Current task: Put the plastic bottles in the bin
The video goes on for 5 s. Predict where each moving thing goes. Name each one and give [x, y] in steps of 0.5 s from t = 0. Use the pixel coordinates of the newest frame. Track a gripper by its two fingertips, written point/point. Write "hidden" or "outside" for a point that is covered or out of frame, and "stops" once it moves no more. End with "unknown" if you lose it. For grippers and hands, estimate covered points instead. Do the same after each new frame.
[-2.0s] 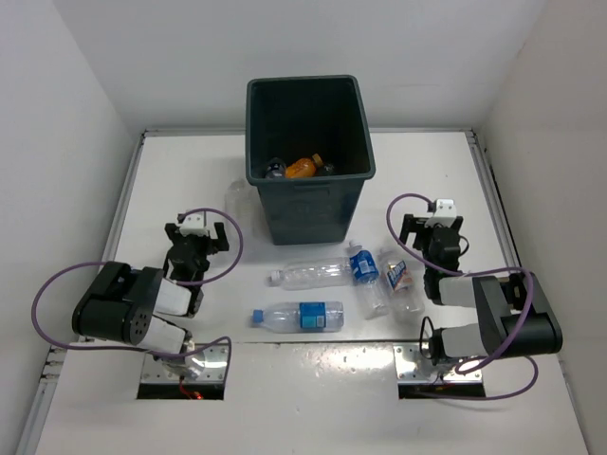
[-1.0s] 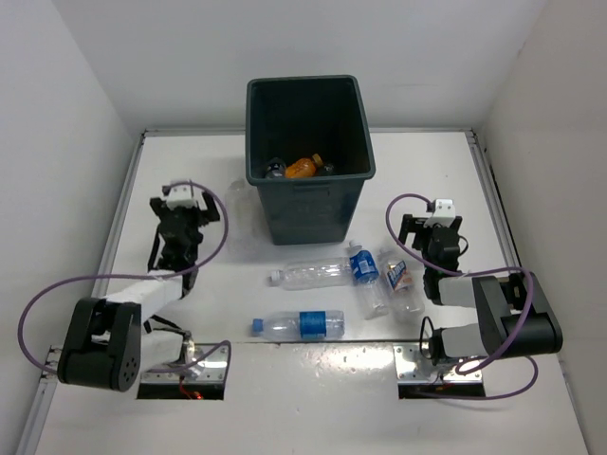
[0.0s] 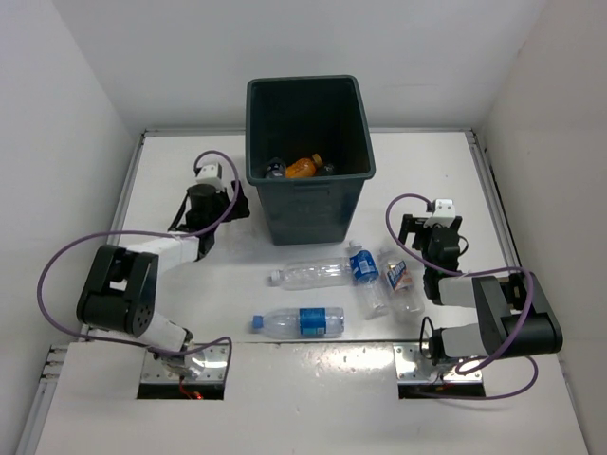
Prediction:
clear bottle with cream label: [241, 216] [244, 211] [241, 197] [215, 169] [192, 54] [302, 73] [273, 89] [313, 159] stops
robot's left gripper: [218, 204]/[247, 200] [238, 203]/[266, 200] [226, 205]/[250, 197] [196, 156]/[221, 143] [165, 52]/[194, 34] [285, 57]/[316, 55] [250, 63]/[287, 60] [255, 69]/[292, 68] [178, 119]/[212, 105] [181, 150]/[214, 136] [177, 151]/[211, 137]
robot's right gripper: [404, 222]/[437, 223] [404, 222]/[437, 223] [404, 222]/[437, 223] [404, 222]/[437, 223] [404, 222]/[437, 223] [404, 222]/[437, 223] [404, 222]/[437, 223] [404, 222]/[437, 223] [413, 186]/[447, 195] [397, 239]/[432, 247] [383, 275]/[417, 284]

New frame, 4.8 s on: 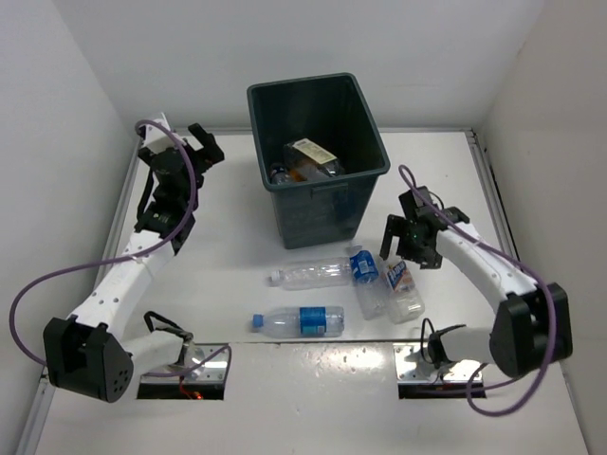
bottle with blue and orange label: [401, 284] [405, 286] [431, 183] [384, 101] [282, 167] stops
blue-label bottle with white cap: [367, 280] [365, 280] [364, 281] [364, 281] [364, 281] [364, 281] [364, 281] [364, 281] [376, 284] [406, 208] [383, 139]
robot's left gripper: [177, 149]/[210, 135] [176, 155]/[209, 141] [175, 159]/[208, 145] [179, 173]/[212, 161] [184, 176]/[216, 164] [188, 179]/[220, 167] [192, 188]/[223, 176] [191, 194]/[222, 181] [190, 200]/[221, 187] [190, 204]/[220, 191] [190, 207]/[221, 193]
robot's right gripper: [385, 258]/[420, 266] [389, 285]/[415, 294] [419, 189]/[436, 202] [401, 65]/[418, 79] [320, 99]/[354, 112] [431, 130]/[465, 157] [388, 241]/[421, 259] [359, 280]/[389, 293] [359, 287]/[384, 301] [388, 239]/[404, 252] [410, 100]/[426, 116]

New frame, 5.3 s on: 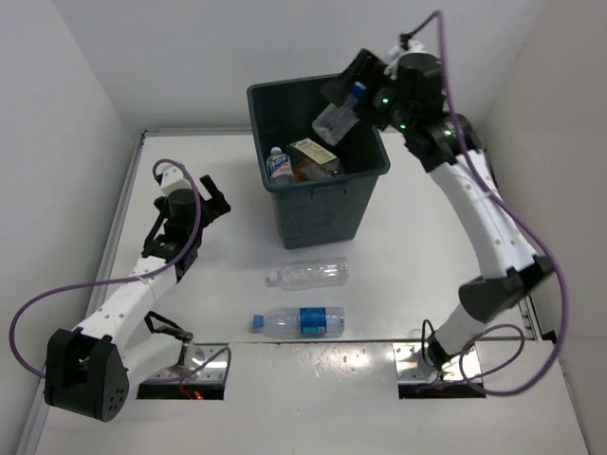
blue-label bottle with white cap: [349, 104] [317, 118] [315, 107] [323, 108] [323, 108] [323, 108] [323, 108] [323, 108] [323, 108] [321, 117] [316, 136]
robot's left gripper: [190, 207]/[221, 194] [188, 208]/[219, 195] [176, 176]/[202, 154] [217, 212]/[222, 180] [255, 296]/[270, 262] [270, 334]/[297, 309] [268, 331]/[293, 309] [270, 331]/[295, 309] [271, 329]/[295, 308] [281, 314]/[292, 301] [268, 310]/[279, 297]
robot's right gripper: [325, 89]/[356, 106] [332, 108]/[368, 117] [362, 166]/[399, 176] [408, 195]/[446, 208] [417, 203]/[458, 214] [417, 211]/[457, 221] [420, 218]/[461, 227] [423, 222]/[464, 231] [426, 221]/[469, 229] [424, 223]/[468, 230] [425, 226]/[468, 233]

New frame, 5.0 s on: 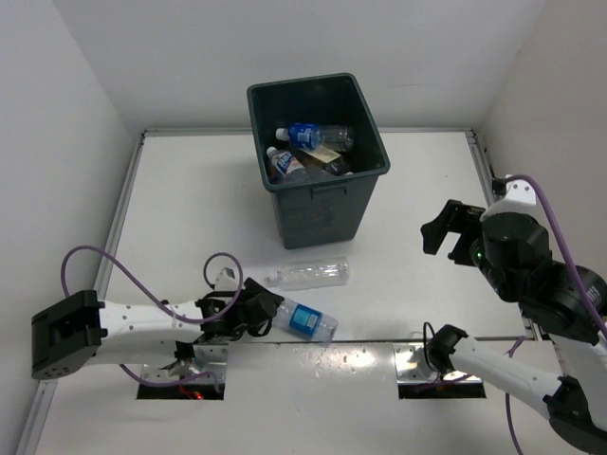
blue-label bottle with blue cap: [294, 316] [275, 283] [230, 217] [194, 166] [277, 117] [299, 125] [288, 173] [287, 179] stops
robot's left gripper: [270, 310]/[281, 297] [245, 278]/[257, 264] [195, 219]/[201, 201] [158, 166]/[168, 147] [240, 103]/[260, 89] [257, 91]/[295, 75] [249, 107]/[282, 85] [240, 204]/[230, 175] [243, 248]/[239, 218] [264, 287]/[276, 259] [275, 298]/[297, 275]
robot's right gripper: [425, 226]/[469, 233] [420, 229]/[462, 236] [427, 232]/[469, 239] [428, 233]/[470, 241] [433, 233]/[475, 241] [446, 233]/[489, 244] [444, 234]/[487, 245] [443, 235]/[485, 245] [437, 238]/[480, 247] stops

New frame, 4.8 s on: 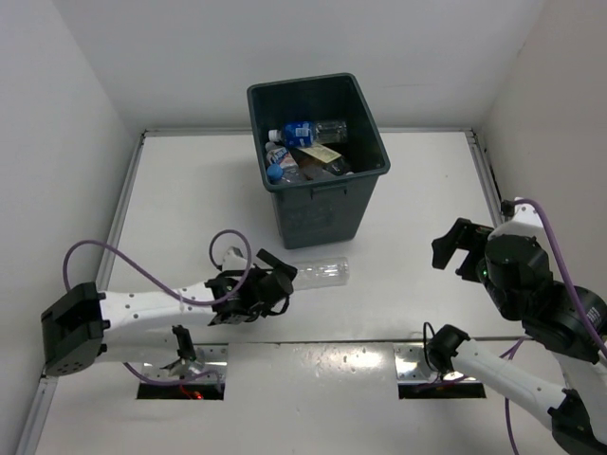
clear unlabelled bottle: [309, 274] [309, 274] [309, 274] [309, 274] [309, 274] [309, 274] hidden hidden hidden hidden [334, 264]
robot's left gripper: [275, 294]/[294, 269] [273, 299]/[298, 280] [264, 287]/[292, 270] [222, 244]/[248, 218] [247, 274]/[270, 247] [273, 228]/[309, 215] [296, 249]/[322, 273] [323, 250]/[330, 284] [319, 253]/[321, 287] [321, 263]/[323, 288] [346, 263]/[348, 281]
robot's right gripper: [436, 241]/[479, 249] [437, 242]/[480, 251] [438, 243]/[481, 252] [435, 245]/[478, 254] [434, 248]/[476, 255] [438, 249]/[480, 258] [439, 249]/[481, 259] [439, 250]/[481, 260] [439, 254]/[481, 266] stops

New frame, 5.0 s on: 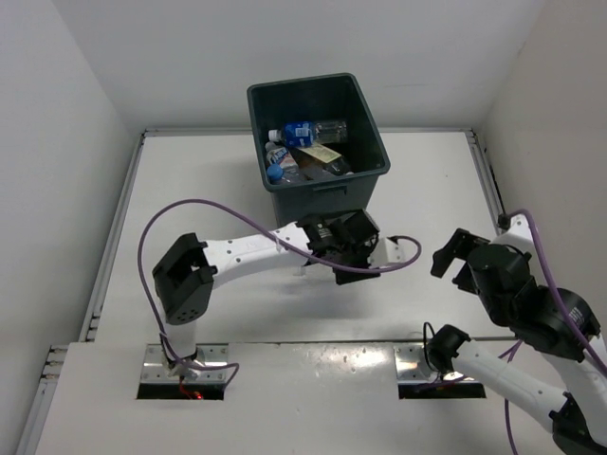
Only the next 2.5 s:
clear unlabelled bottle: [334, 264] [388, 214] [357, 122] [334, 171] stops
robot's left gripper: [351, 262]/[353, 280] [421, 212]/[421, 237] [352, 66]/[366, 88] [325, 66]/[356, 76] [264, 128]/[297, 130] [209, 192]/[243, 185]
robot's right gripper: [437, 253]/[478, 266] [435, 256]/[476, 269] [435, 256]/[475, 269] [438, 256]/[478, 270] [424, 253]/[466, 259] [424, 253]/[465, 256]

